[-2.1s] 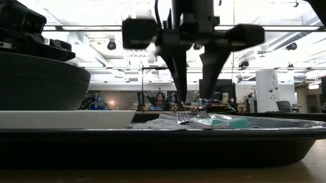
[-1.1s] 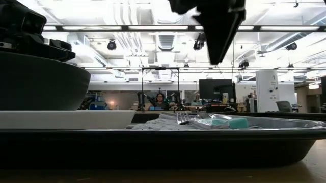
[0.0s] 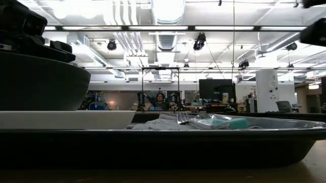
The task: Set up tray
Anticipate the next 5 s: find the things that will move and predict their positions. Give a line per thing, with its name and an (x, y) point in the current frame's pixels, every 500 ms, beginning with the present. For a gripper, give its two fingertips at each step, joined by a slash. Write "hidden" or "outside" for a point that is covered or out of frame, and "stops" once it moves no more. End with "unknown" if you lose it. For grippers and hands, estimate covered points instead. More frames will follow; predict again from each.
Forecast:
plastic-wrapped knife with teal handle: hidden hidden hidden hidden hidden hidden hidden hidden (307, 102) (294, 90) (254, 80)
robot's right gripper: outside outside outside outside outside outside outside outside outside outside (253, 81)/(256, 81)

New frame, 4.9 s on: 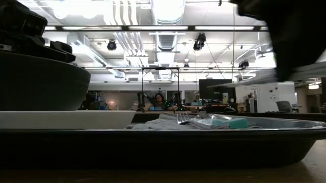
plastic-wrapped knife with teal handle: (278, 76) (196, 92) (157, 112) (162, 118) (165, 121) stops
robot's right gripper: (286, 80)/(289, 81) (181, 92)/(183, 93) (156, 111)/(159, 112) (164, 117)/(166, 118) (165, 124)/(167, 124) (159, 128)/(174, 130) (136, 99)/(161, 104) (111, 68)/(131, 75) (94, 63)/(111, 70) (91, 63)/(103, 67) (96, 61)/(104, 65)

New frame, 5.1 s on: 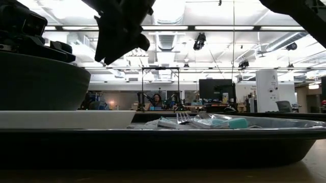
robot's right gripper: (99, 61)/(105, 64) (118, 71)/(121, 74) (183, 36)/(180, 43) (237, 32)/(230, 39) (281, 9)/(270, 16) (308, 2)/(291, 9) (280, 29)/(271, 33) (277, 36)/(268, 39) stops

